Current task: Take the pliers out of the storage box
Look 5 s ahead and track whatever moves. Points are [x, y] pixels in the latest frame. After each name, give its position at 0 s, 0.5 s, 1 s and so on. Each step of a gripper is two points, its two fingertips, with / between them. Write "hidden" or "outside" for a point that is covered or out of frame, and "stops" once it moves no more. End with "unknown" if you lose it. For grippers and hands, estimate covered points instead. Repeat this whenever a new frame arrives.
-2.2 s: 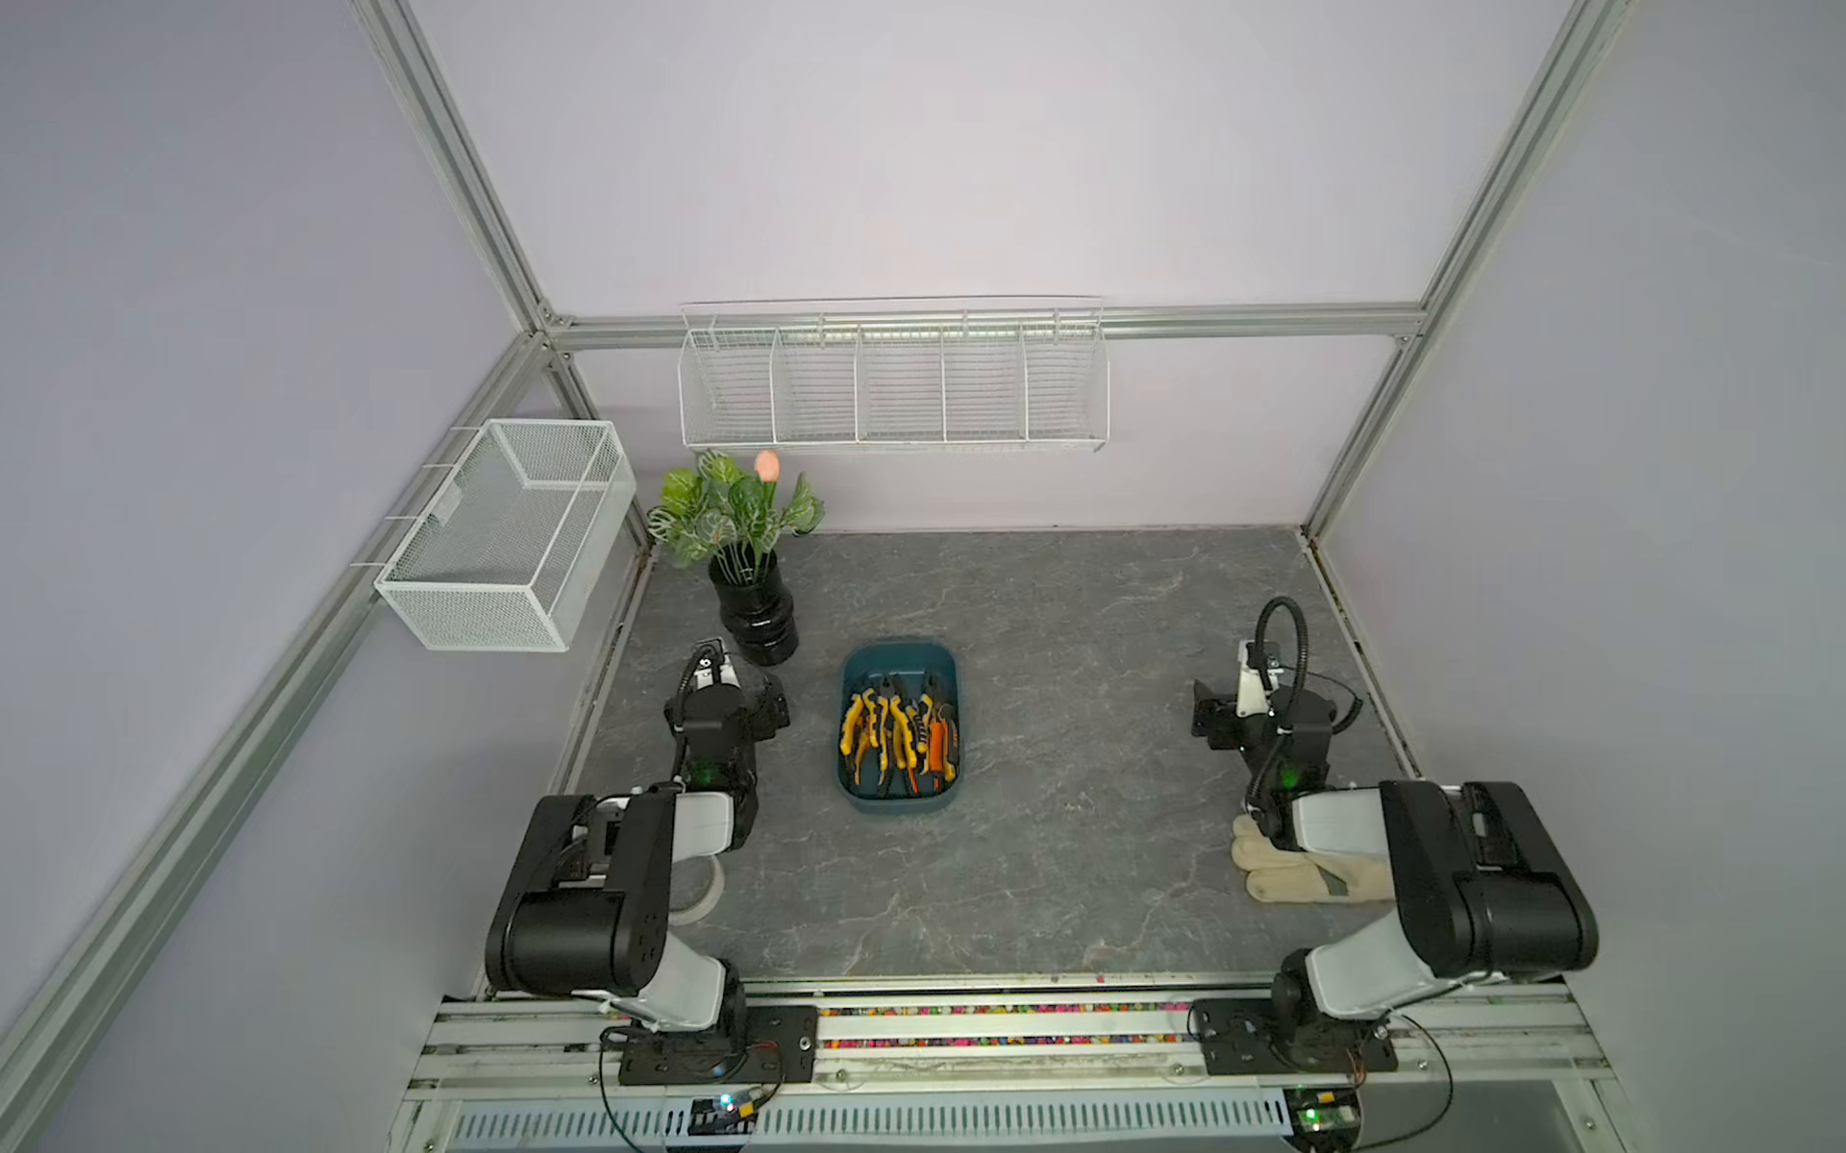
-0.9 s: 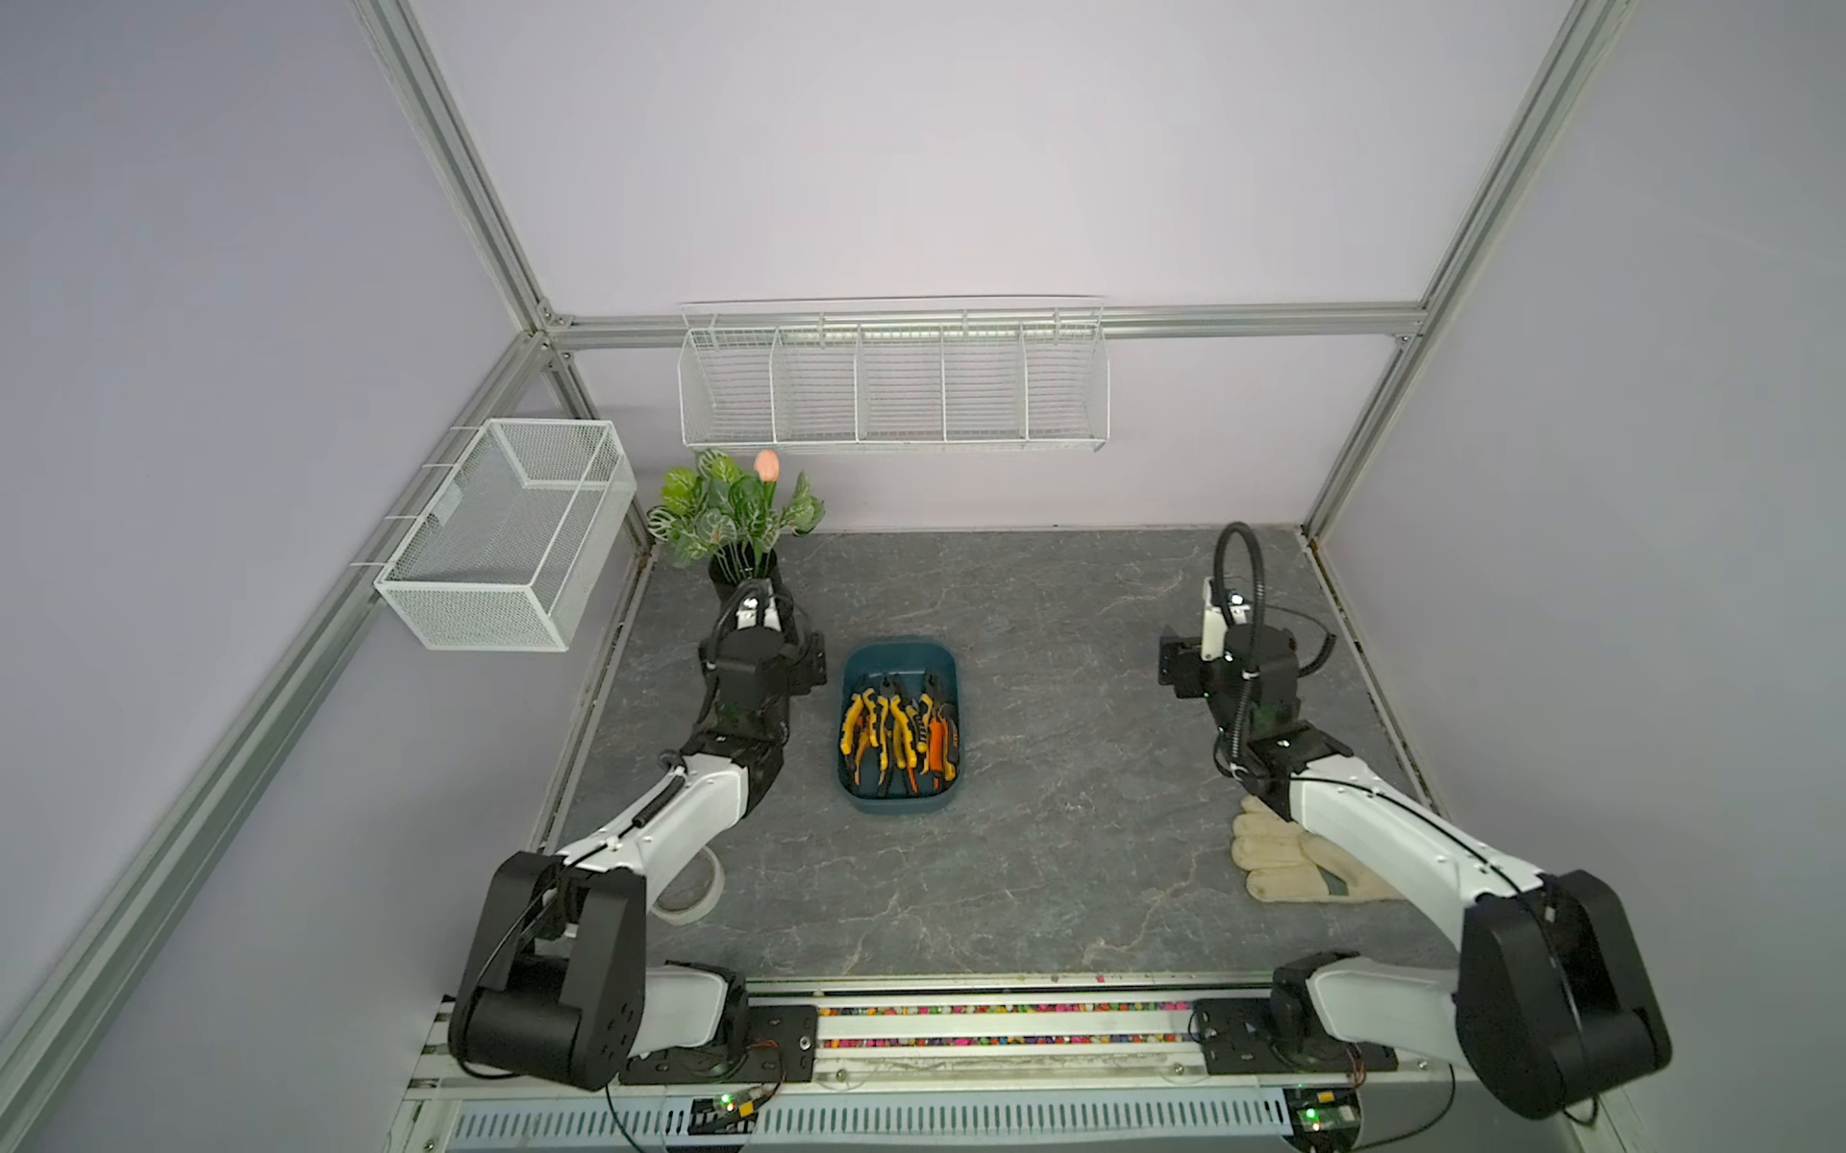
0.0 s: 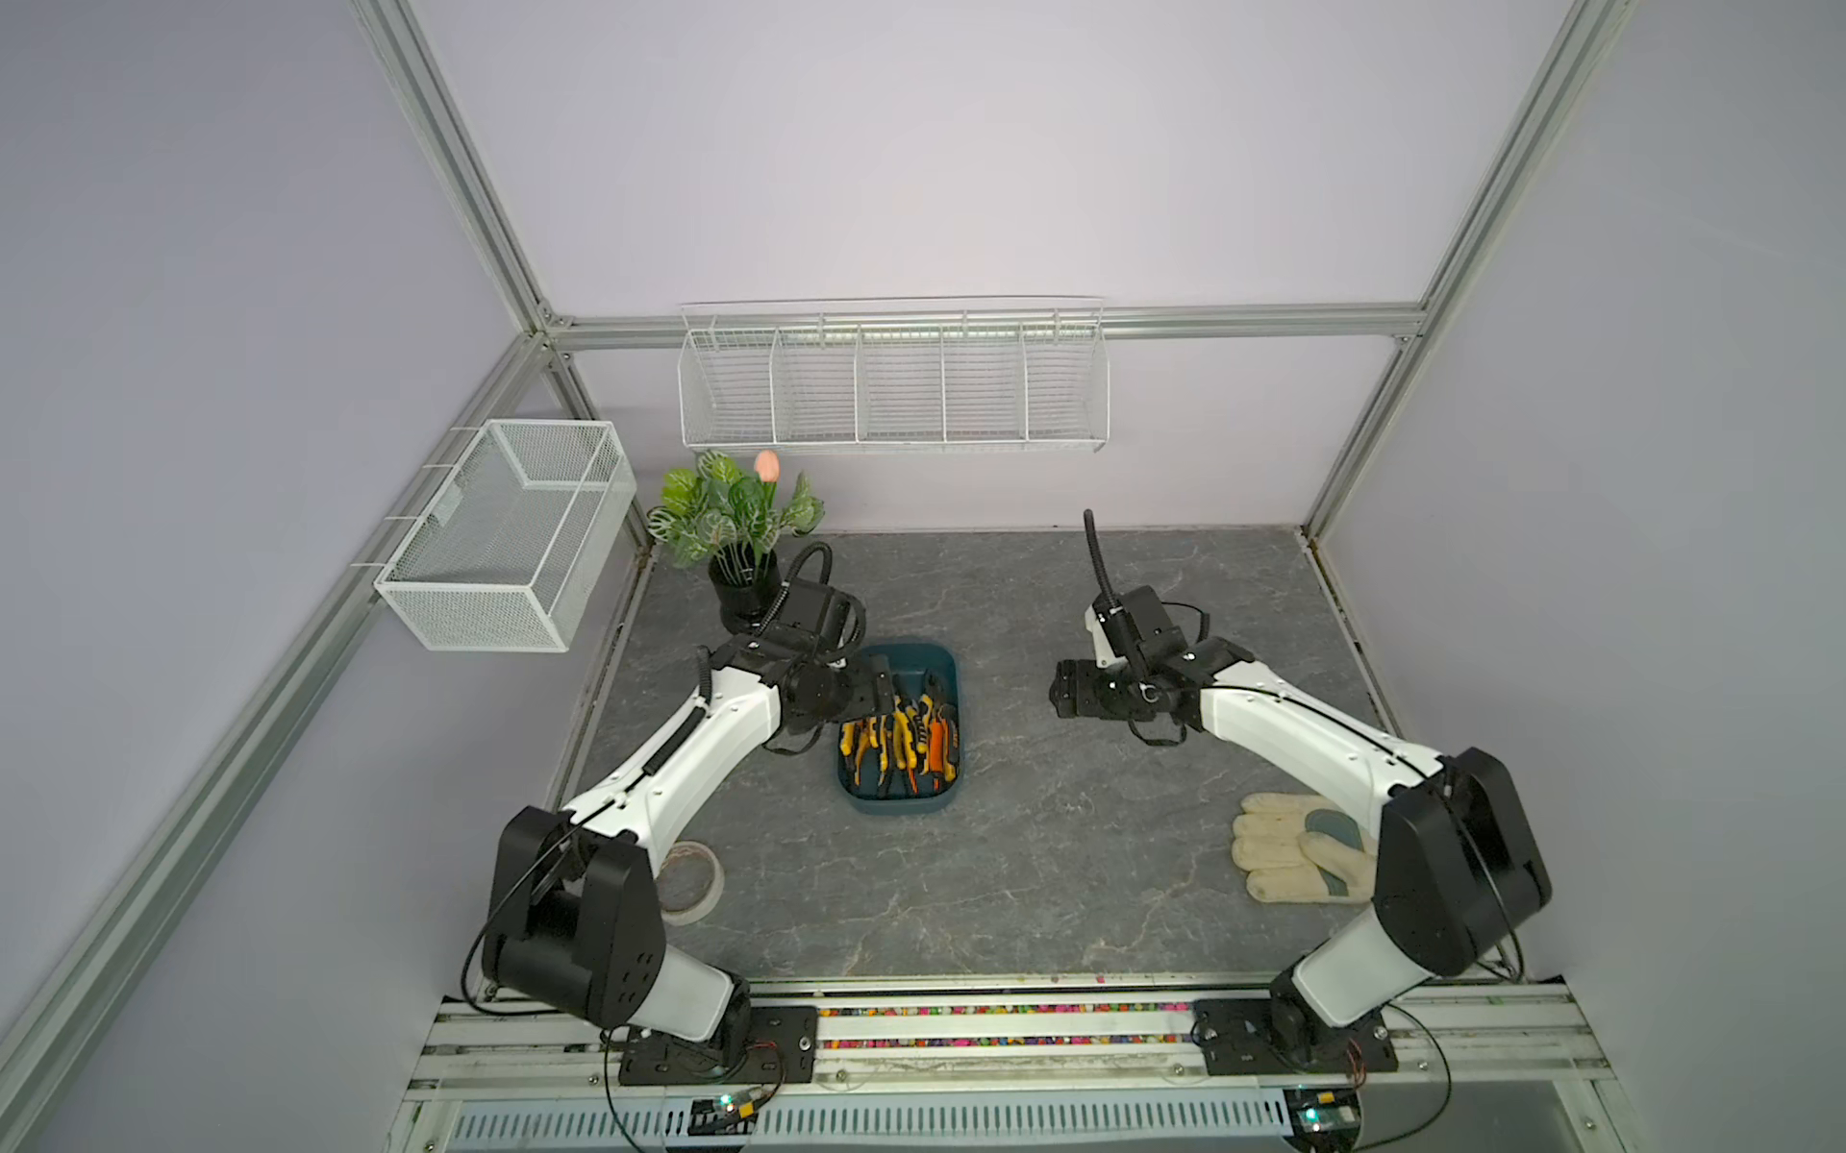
yellow and black combination pliers: [859, 724] [859, 724] [859, 724] [859, 724] [859, 719] [889, 692] [963, 678] [1035, 715] [1050, 718] stops
robot's left gripper: [829, 708]/[891, 694] [828, 750]/[872, 740] [836, 754]/[866, 748] [846, 745]/[860, 742] [850, 743]/[858, 742] [856, 729]/[865, 729] [922, 728]/[931, 733] [980, 742]/[988, 749] [999, 741]/[1007, 747] stops
robot's right gripper: [1050, 693]/[1102, 696] [1075, 713]/[1132, 716] [1069, 737]/[1124, 740] [1072, 738]/[1127, 741] [1076, 742]/[1129, 747] [1082, 735]/[1137, 738] [1076, 691]/[1137, 701] [1053, 650]/[1099, 675] [1043, 675]/[1086, 699] [1048, 676]/[1079, 689] [1061, 679]/[1078, 687]

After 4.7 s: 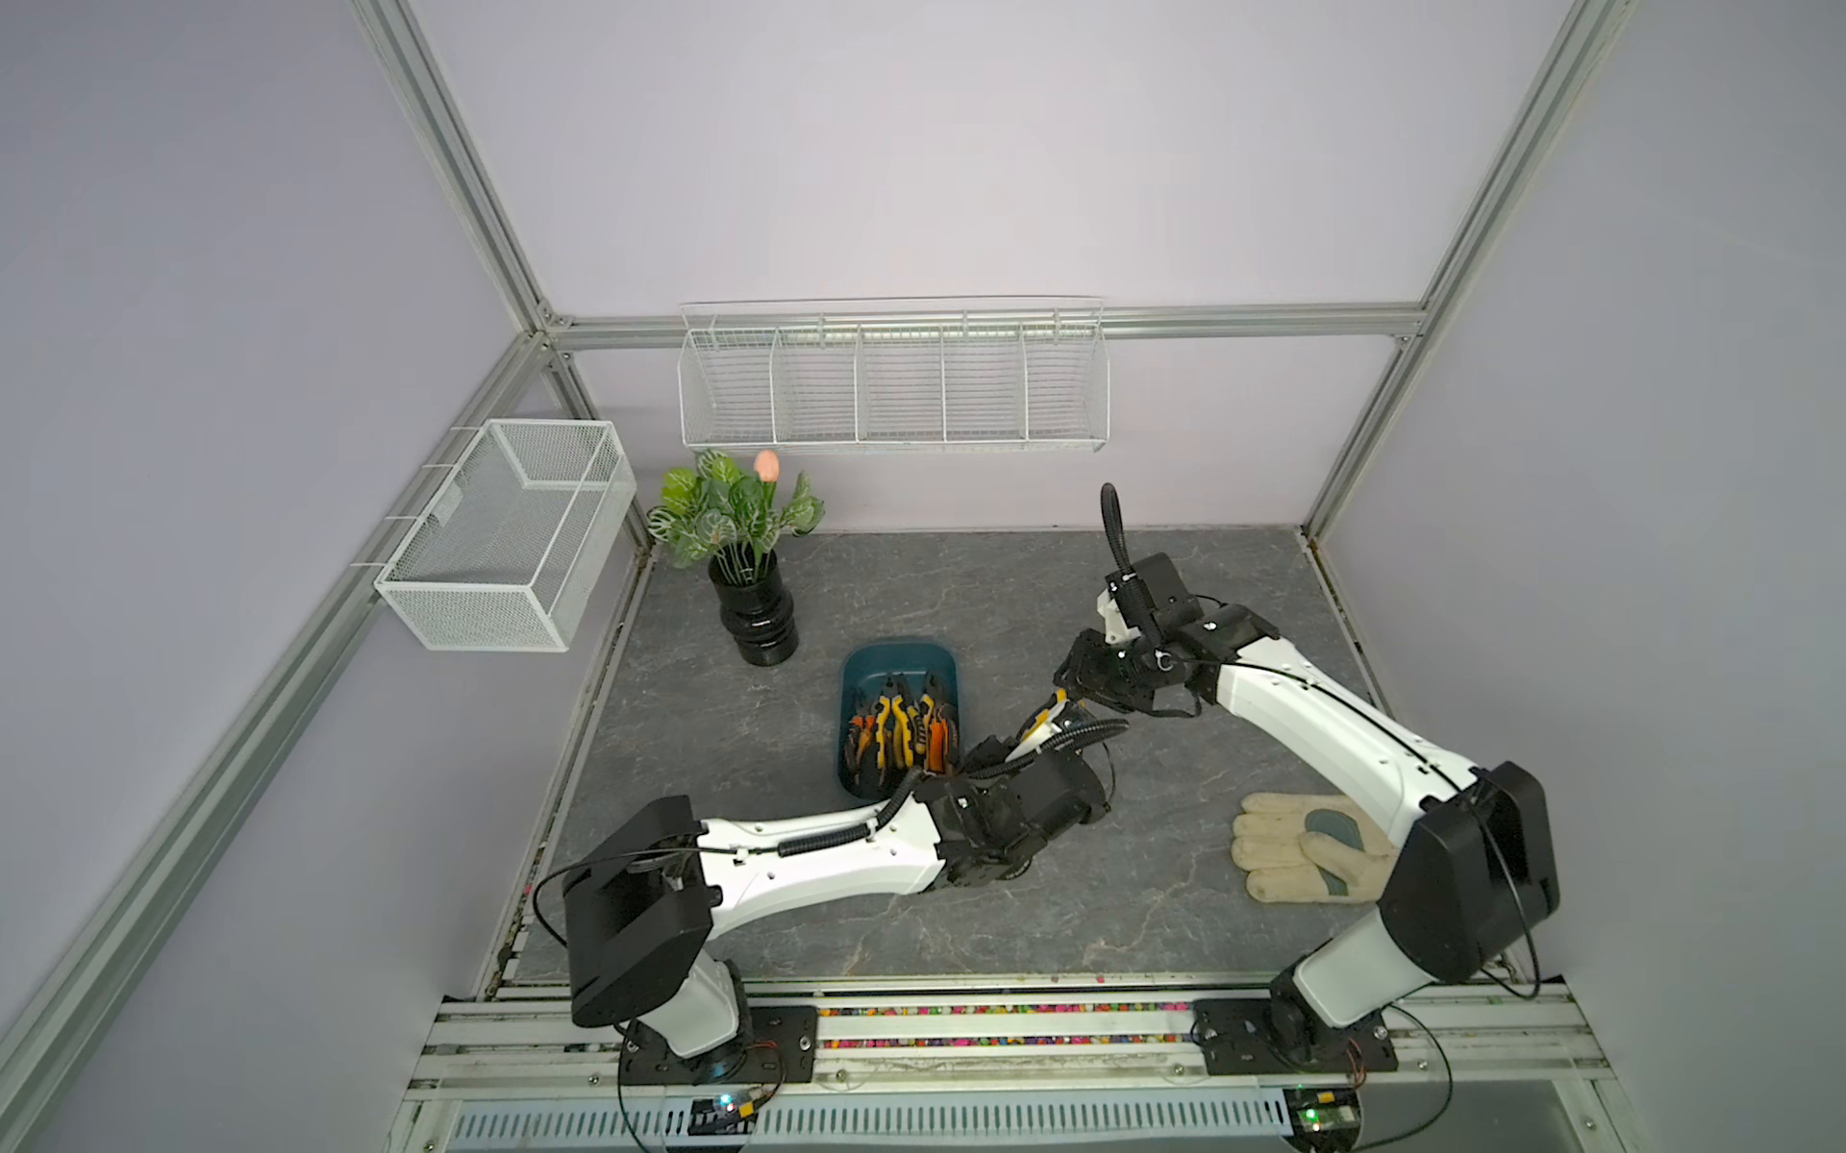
yellow and black combination pliers: [1050, 712] [1053, 709] [1112, 693] [1170, 676] [1221, 664] [1240, 672] [1234, 675] [1229, 675] [1229, 675] [1227, 667] [1226, 656]
robot's left gripper: [1012, 741]/[1020, 748] [1013, 741]/[1021, 748] [960, 687]/[1037, 728] [899, 681]/[981, 712] [917, 698]/[995, 733] [926, 705]/[1003, 742] stops
robot's right gripper: [1055, 679]/[1081, 690] [1061, 679]/[1078, 687] [1110, 646]/[1127, 649] [1183, 603]/[1199, 603] [1214, 624]/[1231, 623] [1229, 633]/[1245, 632] [1220, 637]/[1235, 637] [1211, 643]/[1231, 644] [1213, 643]/[1228, 643] [1213, 636]/[1228, 636] [1209, 619]/[1225, 619]

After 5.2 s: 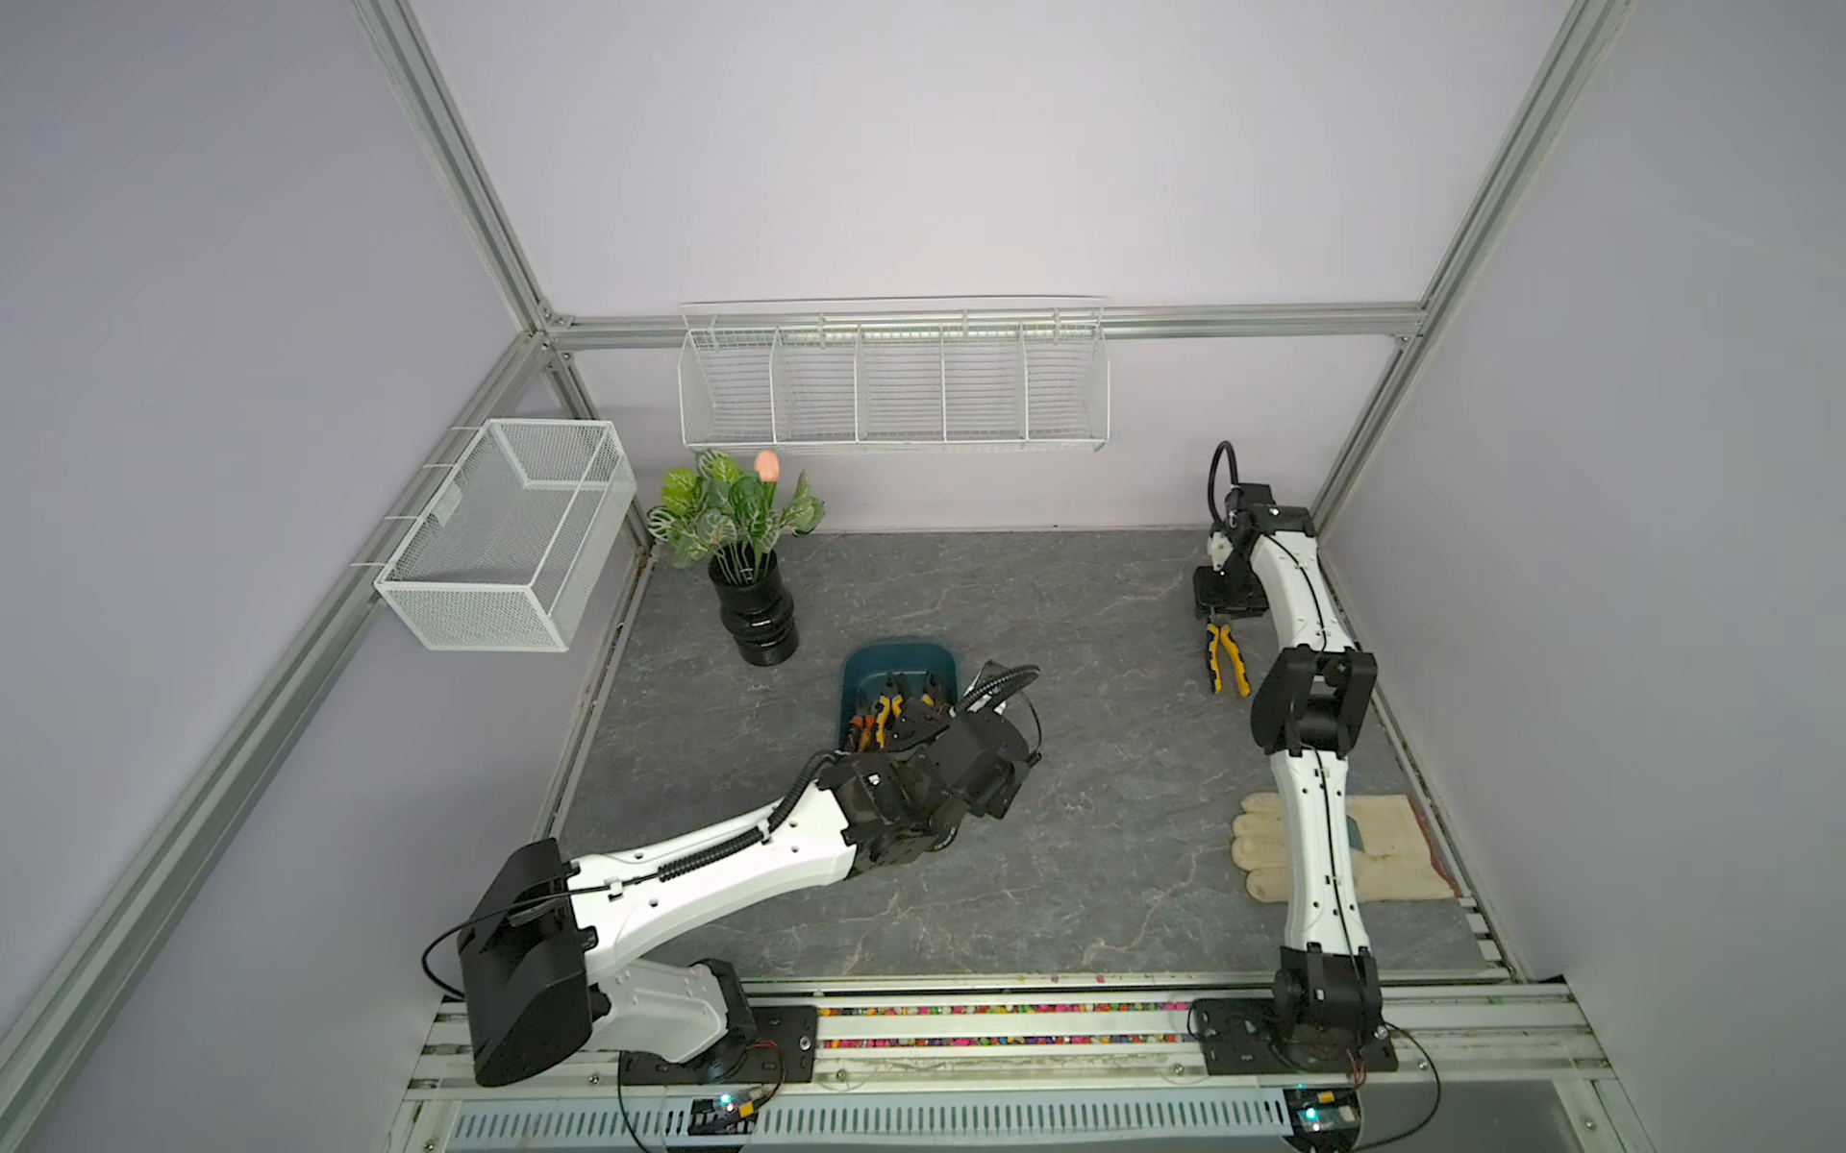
yellow and black combination pliers: [894, 726] hidden [894, 726] [894, 726] [894, 726] [894, 726] [891, 709] hidden [962, 692] stops
robot's left gripper: [932, 711]/[1006, 751] [896, 702]/[970, 733] [829, 717]/[883, 721] [868, 727]/[897, 727] [870, 745]/[894, 745] [875, 749]/[885, 748] [864, 736]/[875, 735] [885, 740]/[895, 744] [919, 723]/[929, 728] stops
robot's right gripper: [1200, 615]/[1233, 615] [1186, 579]/[1230, 579] [1139, 622]/[1187, 621] [1111, 695]/[1157, 692] [1106, 698]/[1151, 695] [1106, 699]/[1149, 696] [1096, 706]/[1139, 700] [1049, 699]/[1091, 697] [1014, 660]/[1054, 675] [984, 638]/[1021, 655] [958, 651]/[990, 662]

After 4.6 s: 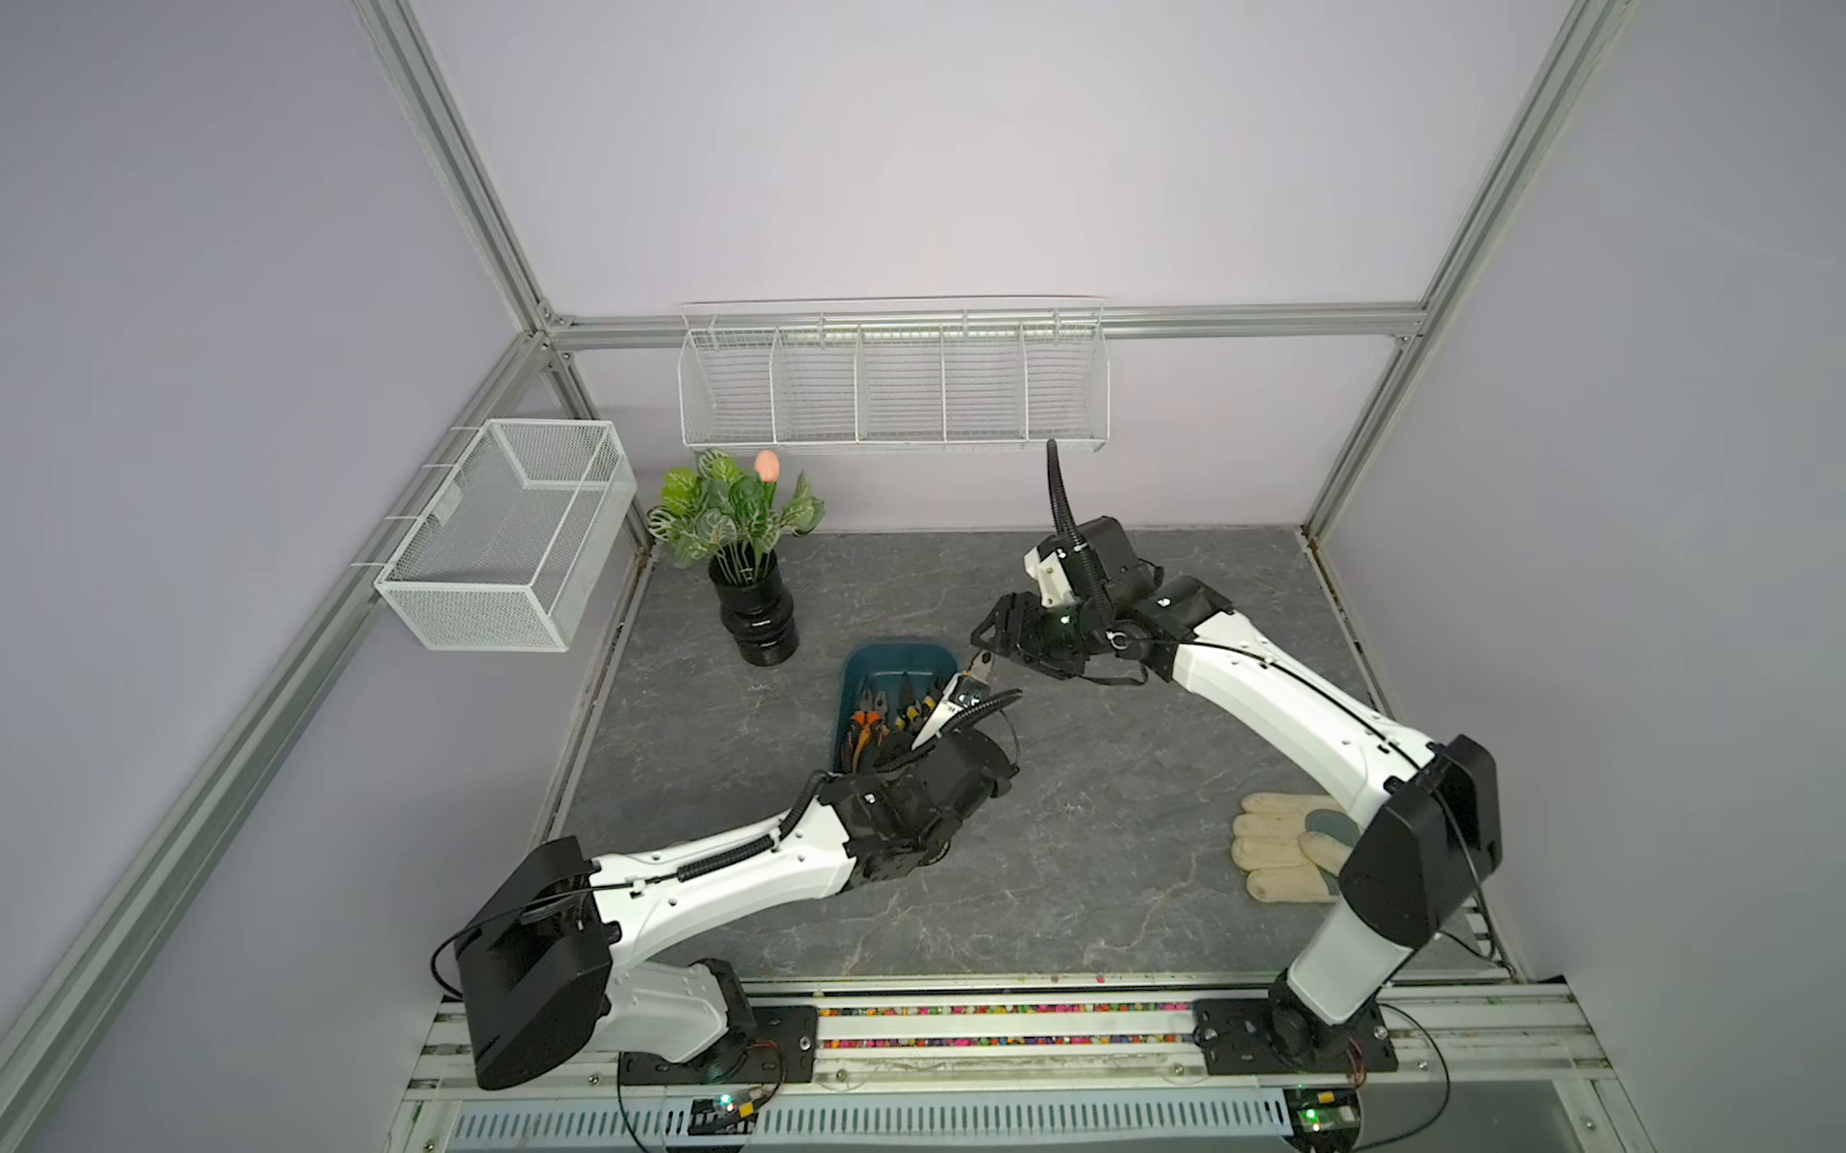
yellow and black combination pliers: [966, 692] [966, 692] [966, 692] [987, 689] [1101, 684] [1165, 688] [1181, 664] stops
robot's left gripper: [921, 723]/[931, 728] [922, 721]/[932, 726] [925, 723]/[935, 727] [912, 704]/[963, 723] [893, 697]/[951, 714] [903, 702]/[957, 719] [908, 707]/[961, 723] [911, 717]/[961, 733] stops
robot's right gripper: [973, 639]/[1011, 655] [961, 655]/[989, 665] [965, 658]/[981, 663] [978, 658]/[994, 662] [1108, 625]/[1124, 629] [1165, 654]/[1181, 656] [1171, 617]/[1186, 618] stops

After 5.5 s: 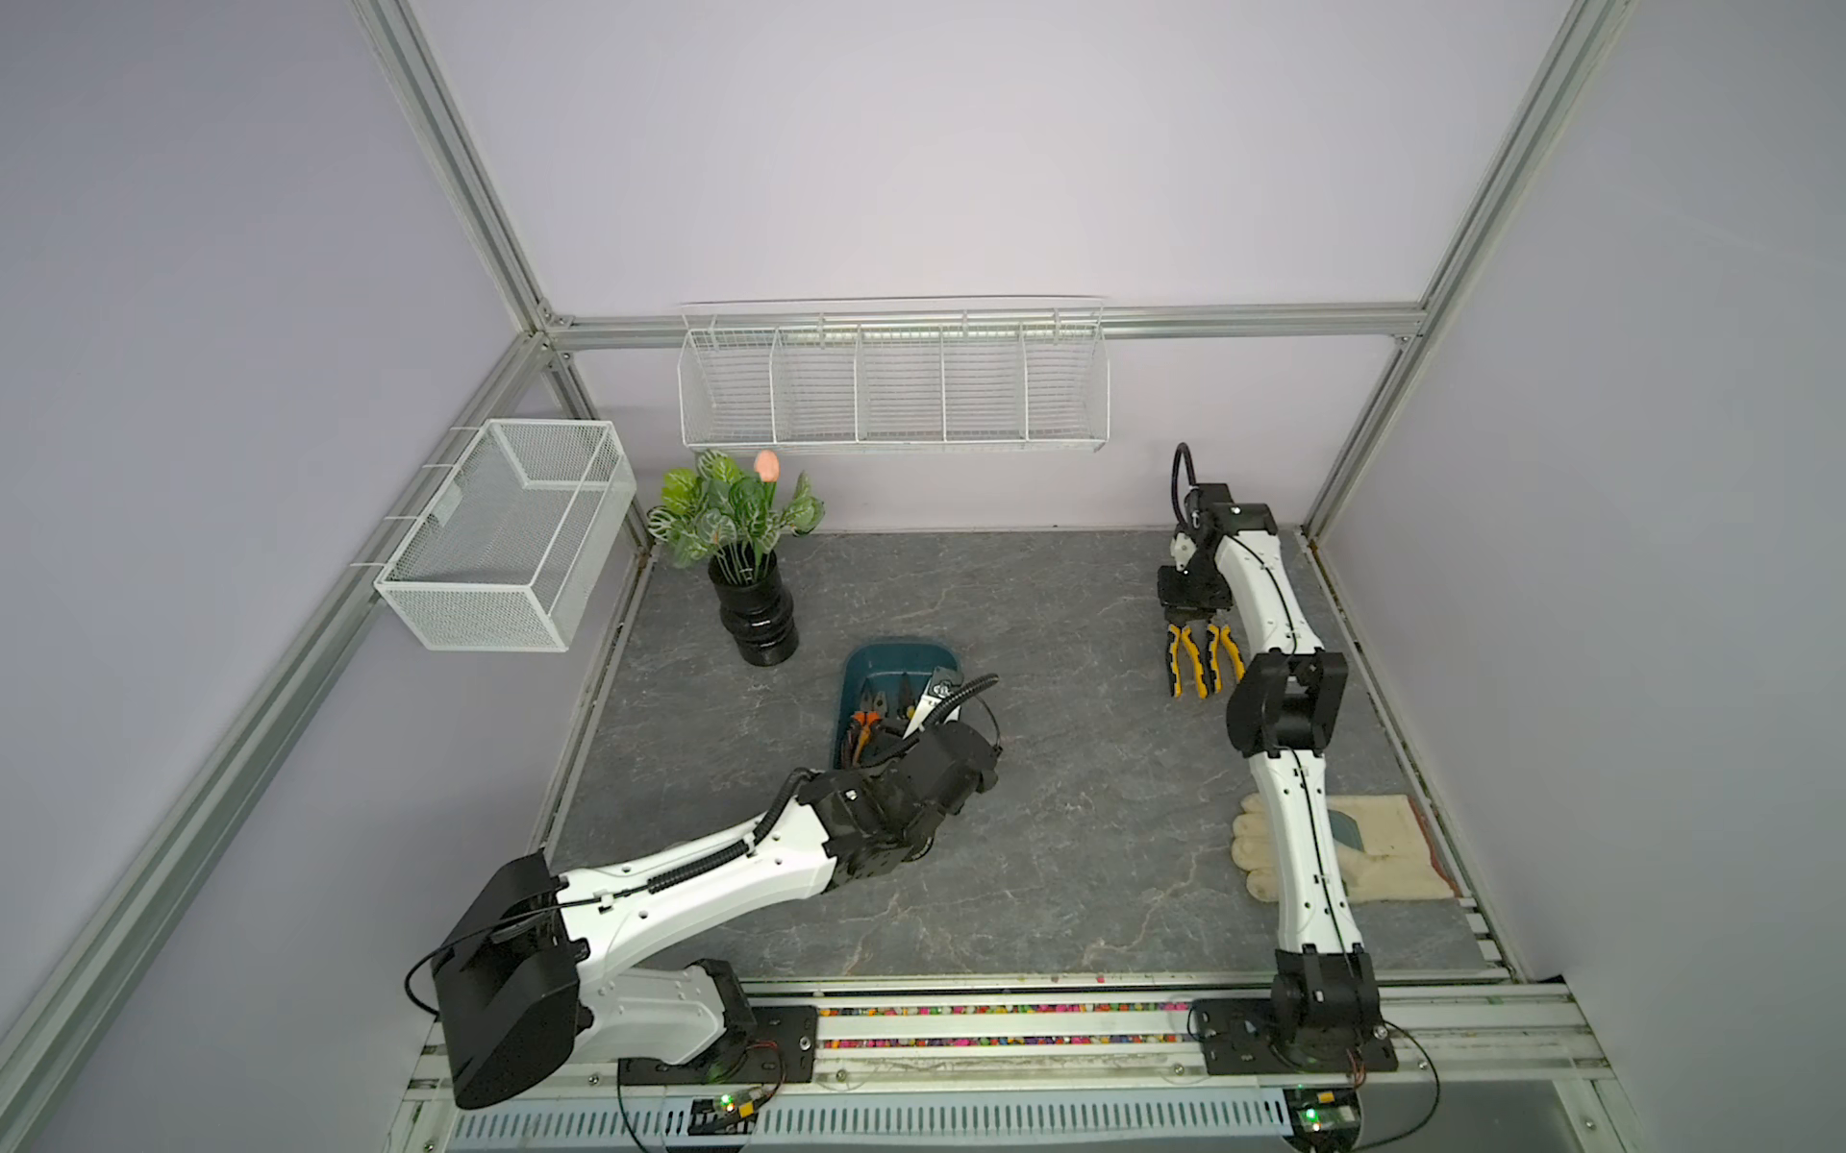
yellow long-nose pliers: hidden hidden hidden hidden [920, 721] [920, 721] [920, 721] [912, 703] [905, 673] [940, 656] [966, 634]
robot's left gripper: [907, 725]/[957, 740] [905, 725]/[957, 741] [857, 720]/[909, 731] [884, 733]/[930, 736] [893, 735]/[936, 732] [851, 734]/[891, 733] [893, 742]/[928, 738] [911, 736]/[920, 735] [900, 699]/[909, 697] [940, 692]/[945, 690] [959, 664]/[959, 662]
robot's right gripper: [1171, 616]/[1185, 617] [1161, 611]/[1193, 614] [1139, 550]/[1177, 550] [1127, 632]/[1168, 630] [1126, 655]/[1166, 654] [1115, 668]/[1154, 666] [1114, 672]/[1153, 671] [1113, 673]/[1152, 671] [1080, 680]/[1117, 678] [1048, 681]/[1081, 682] [1021, 653]/[1053, 652]

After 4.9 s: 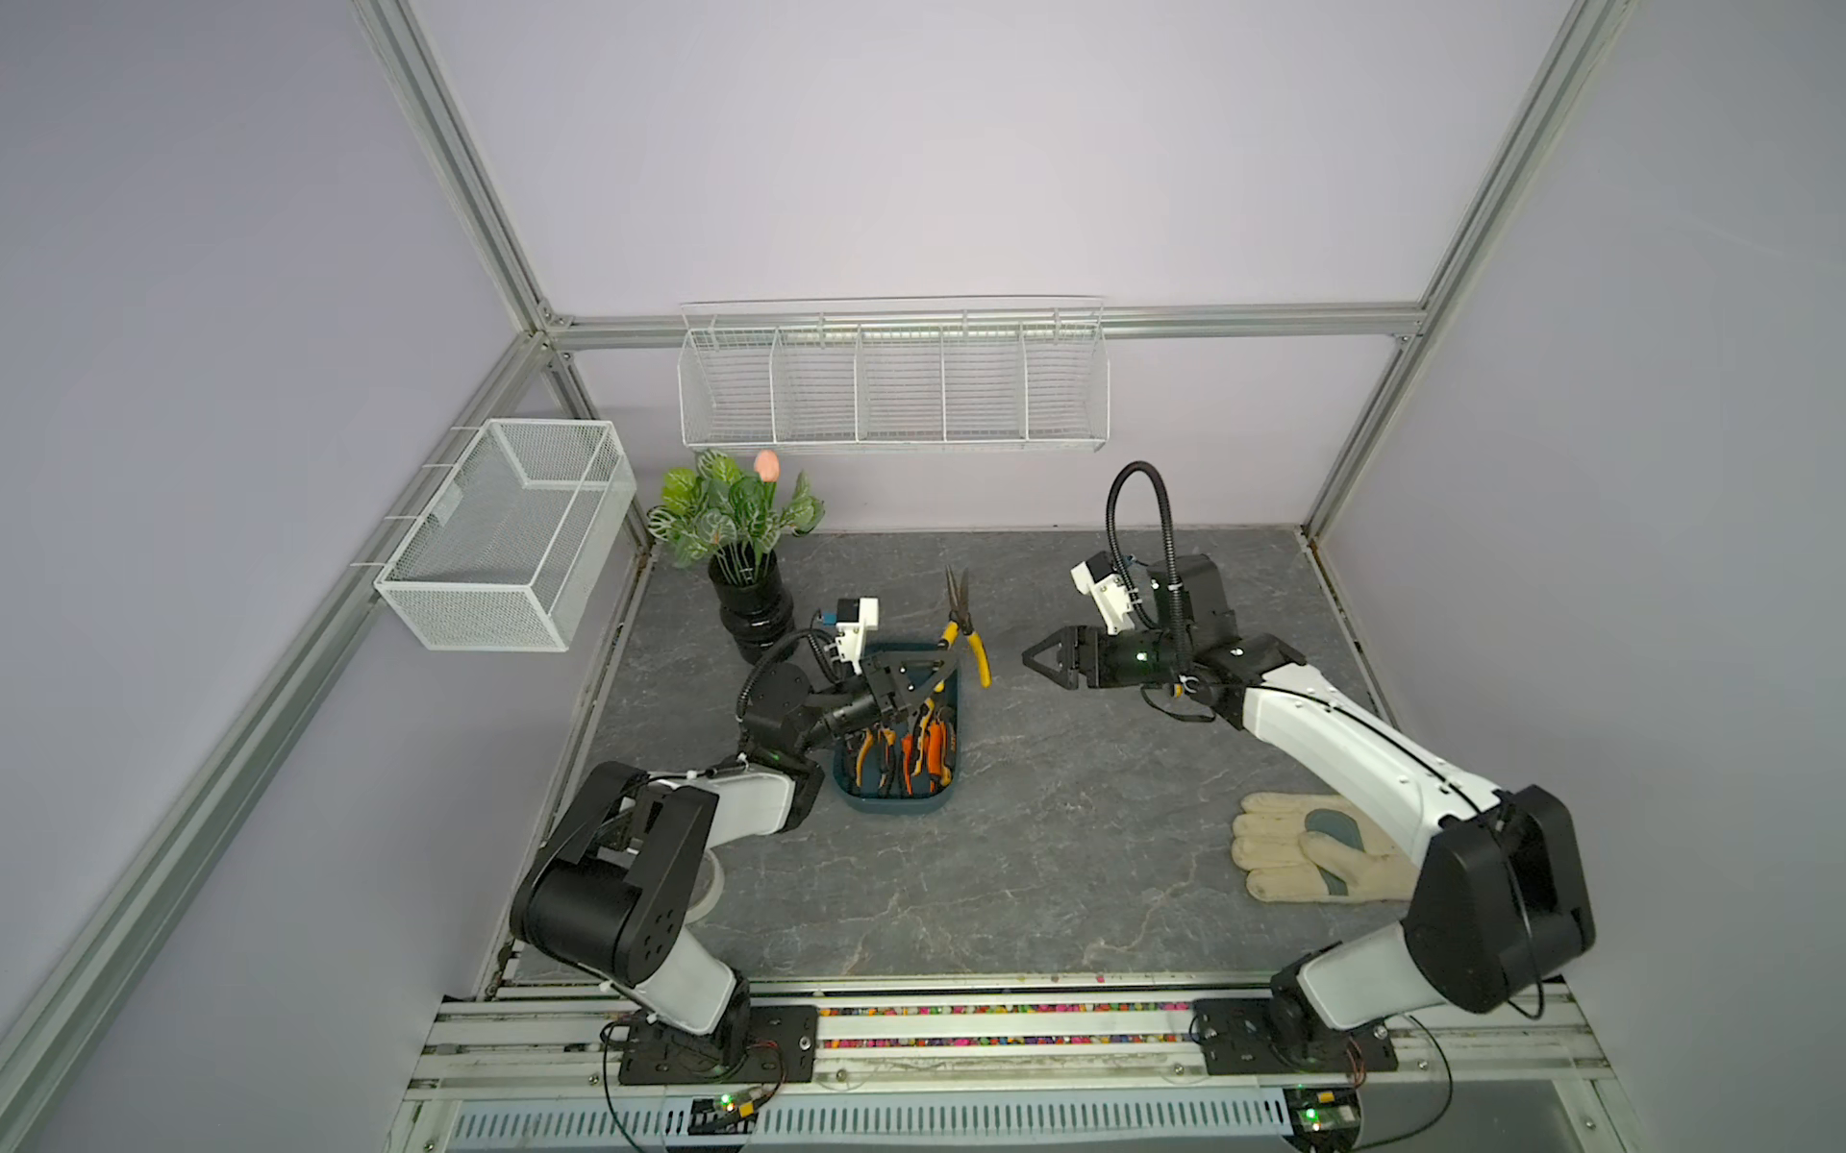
yellow long-nose pliers: [960, 631] [996, 648] [998, 658] [998, 660] [994, 666] [991, 672] [991, 678] [994, 684] [996, 691] [1005, 695] [1059, 676]
robot's left gripper: [955, 664]/[955, 662] [986, 686]/[986, 685] [988, 692]/[989, 690] [989, 693]/[989, 690] [989, 694]/[990, 692] [990, 695]/[990, 693] [992, 699]/[993, 697] [994, 705]/[995, 703] [995, 707]/[996, 705] [993, 708]/[996, 700] [984, 693]/[993, 691]
robot's right gripper: [1023, 660]/[1056, 660] [998, 607]/[1025, 603] [979, 609]/[1010, 607] [993, 618]/[1029, 617] [986, 614]/[1010, 616] [991, 612]/[1003, 614] [986, 614]/[1002, 617] [994, 632]/[1010, 636] [998, 632]/[1008, 636] [1008, 643]/[1018, 647] [1057, 632]/[1068, 633]

